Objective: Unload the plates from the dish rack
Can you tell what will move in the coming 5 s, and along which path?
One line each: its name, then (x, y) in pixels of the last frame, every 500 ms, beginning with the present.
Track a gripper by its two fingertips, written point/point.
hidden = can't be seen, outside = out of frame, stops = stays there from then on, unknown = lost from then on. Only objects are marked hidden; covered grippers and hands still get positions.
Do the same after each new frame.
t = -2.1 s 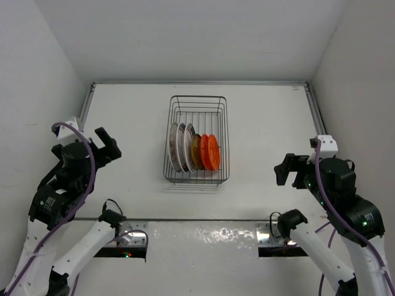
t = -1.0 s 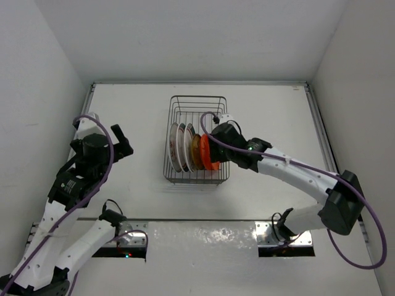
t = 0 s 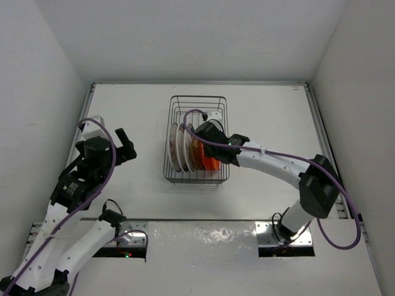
small orange plate: (214, 152) (214, 143) (254, 108) (257, 124) stops
small orange plate: (206, 152) (206, 152) (206, 152) (206, 152) (206, 152) (206, 152) (206, 151) (214, 139) (257, 106) (260, 128) (256, 126)
robot's left gripper: (107, 150)/(131, 143) (106, 150)/(130, 143) (105, 150)/(129, 142) (103, 150)/(126, 142) (102, 150)/(125, 141) (102, 150)/(125, 141) (101, 150)/(124, 141) (100, 150)/(122, 141) stops
robot's right gripper: (209, 147)/(211, 147) (206, 139)/(206, 139) (252, 93)/(252, 93) (247, 116)/(248, 116) (221, 116)/(237, 116) (198, 140)/(207, 139) (201, 145)/(204, 145) (204, 134)/(204, 134) (246, 91)/(246, 91) (247, 122)/(253, 120) (214, 124)/(235, 120)

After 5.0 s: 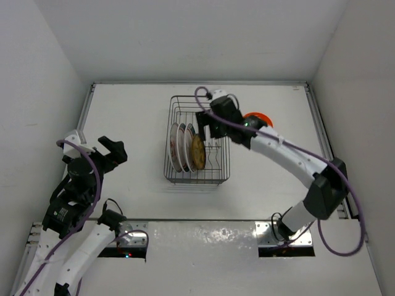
small yellow patterned plate: (198, 152) (199, 152) (206, 141) (225, 115) (255, 119) (256, 126) stops
white plate with green rim: (191, 147) (191, 147) (191, 147) (192, 147) (192, 147) (192, 147) (192, 147) (193, 145) (211, 124) (273, 139) (279, 171)
robot's left gripper: (98, 152)/(121, 141) (98, 152)/(120, 141) (97, 152)/(119, 141) (97, 152)/(119, 141) (97, 152)/(119, 141) (98, 151)/(120, 141) (109, 146)/(133, 139) stops
robot's right gripper: (202, 131)/(222, 126) (192, 140)/(202, 139) (194, 146)/(194, 146) (222, 107)/(222, 107) (248, 119)/(248, 119) (230, 111)/(251, 109) (183, 131)/(197, 129) (186, 138)/(187, 138) (200, 115)/(200, 115) (271, 144)/(271, 144) (254, 160)/(268, 159)

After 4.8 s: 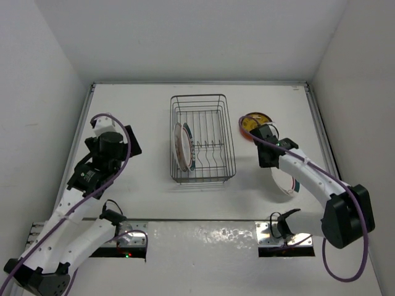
white plate with green rim: (285, 173) (272, 169) (274, 173) stops
white plate with red characters: (180, 147) (180, 147) (180, 147) (180, 147) (179, 147) (178, 127) (168, 97) (189, 88) (205, 95) (217, 110) (251, 133)
robot's left gripper: (109, 148)/(133, 141) (114, 144)/(138, 137) (160, 133)/(180, 132) (163, 135)/(174, 135) (169, 139)/(171, 139) (167, 118)/(167, 118) (148, 90)/(148, 90) (160, 87)/(160, 87) (177, 92)/(177, 92) (193, 105)/(193, 105) (187, 106)/(208, 106)
robot's right gripper: (269, 163)/(269, 163) (229, 141)/(251, 140) (233, 139)/(256, 138) (241, 149)/(265, 148) (242, 151)/(265, 149) (242, 151)/(266, 149) (225, 142)/(247, 140) (206, 117)/(222, 116) (233, 113)/(248, 115) (235, 112)/(246, 113) (267, 129)/(267, 129)

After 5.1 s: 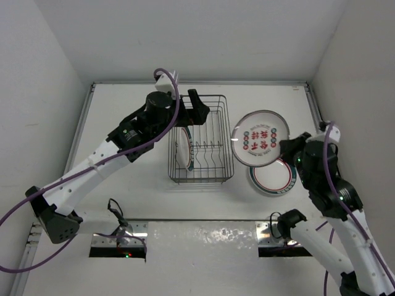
white plate with red characters: (260, 138) (281, 156) (278, 167) (274, 173) stops
white plate with green rim: (186, 147) (186, 147) (186, 147) (186, 147) (185, 147) (184, 144) (192, 121) (219, 123) (237, 131) (276, 166) (276, 173)
robot's left gripper: (183, 108)/(206, 107) (164, 120)/(189, 121) (162, 131)/(185, 134) (161, 132)/(184, 134) (171, 133)/(184, 135) (176, 131)/(176, 131) (170, 99)/(170, 99) (197, 108)/(197, 108) (191, 110)/(208, 109) (164, 128)/(185, 128) (158, 141)/(179, 143)
robot's right gripper: (283, 140)/(283, 140) (294, 166)/(294, 166) (293, 169)/(297, 172) (277, 171)/(297, 182) (274, 148)/(298, 156) (274, 145)/(299, 148) (258, 136)/(281, 138) (235, 122)/(249, 124) (258, 128)/(258, 128) (292, 168)/(292, 168) (280, 168)/(302, 176)

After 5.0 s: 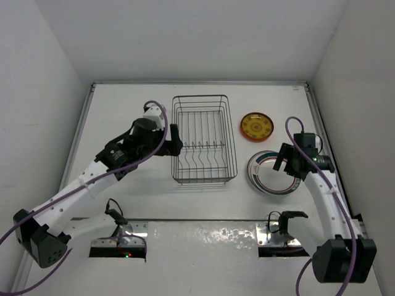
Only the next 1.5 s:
robot's left gripper: (159, 140)/(180, 142) (127, 144)/(151, 139) (82, 148)/(109, 136) unknown
robot's right gripper: (280, 168)/(302, 176) (282, 154)/(306, 159) (300, 156)/(331, 158) unknown

